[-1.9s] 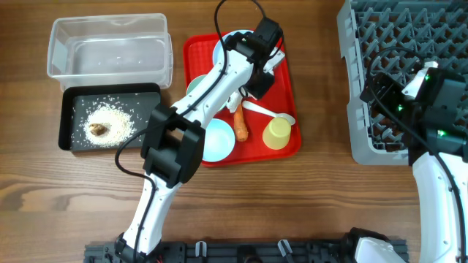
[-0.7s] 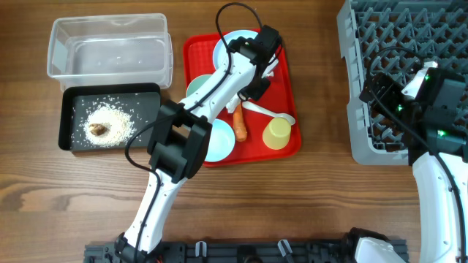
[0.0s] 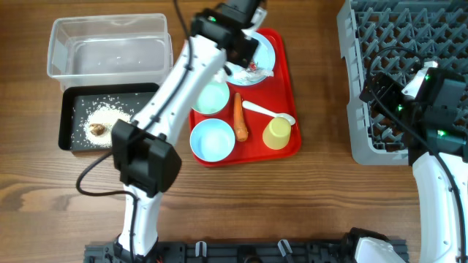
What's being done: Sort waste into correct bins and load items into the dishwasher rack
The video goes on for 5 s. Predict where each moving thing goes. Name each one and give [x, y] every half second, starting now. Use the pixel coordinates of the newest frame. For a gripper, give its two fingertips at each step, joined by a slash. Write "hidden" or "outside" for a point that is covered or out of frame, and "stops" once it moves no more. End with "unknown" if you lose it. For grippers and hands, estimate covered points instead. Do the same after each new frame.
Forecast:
large crumpled white napkin: [219, 72] hidden [122, 53] stops
red wrapper: [243, 56] [243, 56] [243, 56] [243, 56] hidden hidden hidden [255, 53] [254, 53] hidden [138, 47]
robot's left gripper: [236, 49]/[236, 49] [136, 22]/[137, 22] [116, 18]/[154, 22] [200, 20]/[232, 35] [226, 48]/[252, 66] [234, 49]/[259, 68] [239, 50]/[263, 67] [246, 60]/[254, 65] [250, 62]/[250, 62] [198, 20]/[198, 20] [130, 35]/[145, 32]

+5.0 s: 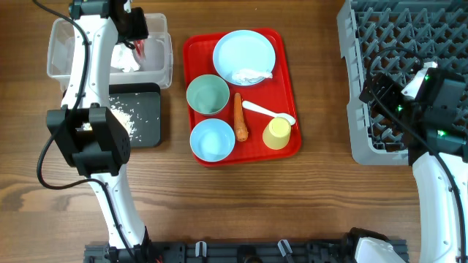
red wrapper: [138, 47] [146, 53] stops
small twisted white tissue: [252, 75] [252, 75] [252, 75] [252, 75] [252, 76] [251, 76] [248, 74] [241, 47] [188, 42] [143, 56] [116, 64]
robot's left gripper: [130, 35]/[145, 32] [155, 37]/[186, 38] [227, 43]/[253, 61] [228, 57]/[251, 75] [232, 59]/[253, 75] [240, 65]/[255, 78] [248, 72]/[248, 72] [231, 44]/[231, 44] [139, 26]/[139, 26] [116, 32]/[146, 24] [124, 32]/[159, 25]

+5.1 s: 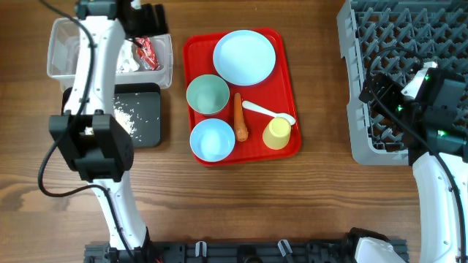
robot's left gripper: [135, 31]/[170, 27] [194, 44]/[228, 48] [225, 57]/[258, 65] [222, 61]/[256, 66] [213, 59]/[248, 60] [203, 58]/[238, 56] [180, 57]/[217, 52] [201, 67]/[238, 66] [219, 84]/[255, 89] [235, 111]/[266, 119] [234, 117]/[262, 121]
robot's right gripper: [365, 81]/[395, 101] [361, 79]/[390, 98] [357, 79]/[386, 96] [350, 76]/[378, 89] [341, 66]/[370, 76] [333, 65]/[365, 75] [294, 85]/[328, 89] [292, 89]/[326, 93] [306, 82]/[338, 90] stops

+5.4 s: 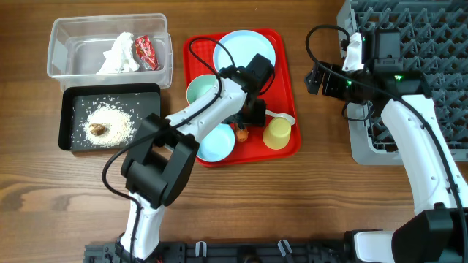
orange carrot: [240, 118] [239, 119] [225, 115] [191, 104] [149, 108] [134, 118] [136, 120] stops
white plastic spoon: [269, 113] [277, 116] [282, 118] stops
robot's left gripper: [235, 120]/[257, 122] [237, 122]/[245, 124] [238, 119]/[244, 120] [218, 97]/[226, 97] [139, 113]/[147, 111] [129, 126]/[138, 122] [118, 132]/[150, 117] [122, 106]/[155, 87] [122, 103]/[155, 82] [119, 103]/[153, 82] [119, 103]/[152, 82]
robot's right gripper: [306, 79]/[338, 87] [306, 79]/[338, 87] [306, 78]/[338, 86] [306, 78]/[338, 86] [306, 78]/[338, 86] [306, 80]/[338, 88] [306, 81]/[339, 89] [286, 57]/[317, 58] [207, 70]/[235, 70] [210, 81]/[241, 84] [219, 94]/[226, 95]

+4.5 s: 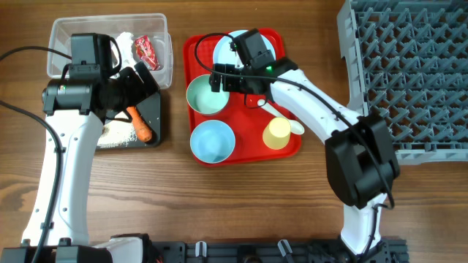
green bowl: [208, 94] [207, 94] [203, 91] [224, 63] hidden hidden hidden hidden hidden hidden hidden
robot's right gripper: [210, 81]/[241, 84] [219, 94]/[226, 95] [222, 95]/[222, 95] [245, 63]/[245, 63] outside outside outside outside [414, 1]/[414, 1] [406, 6]/[407, 6] [380, 19]/[414, 4]

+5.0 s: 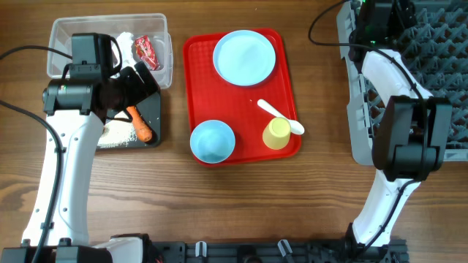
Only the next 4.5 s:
blue bowl: [213, 142] [213, 142] [213, 142] [213, 142] [213, 142] [213, 142] [209, 133] [217, 101] [253, 50] hidden
robot's right gripper: [380, 19]/[414, 4] [353, 15]/outside [342, 5]/outside [283, 26]/[315, 25] [221, 109]/[250, 110] [219, 124]/[243, 128] [226, 129]/[228, 129] [225, 119]/[226, 119] [274, 53]/[274, 53] [394, 15]/[395, 15]

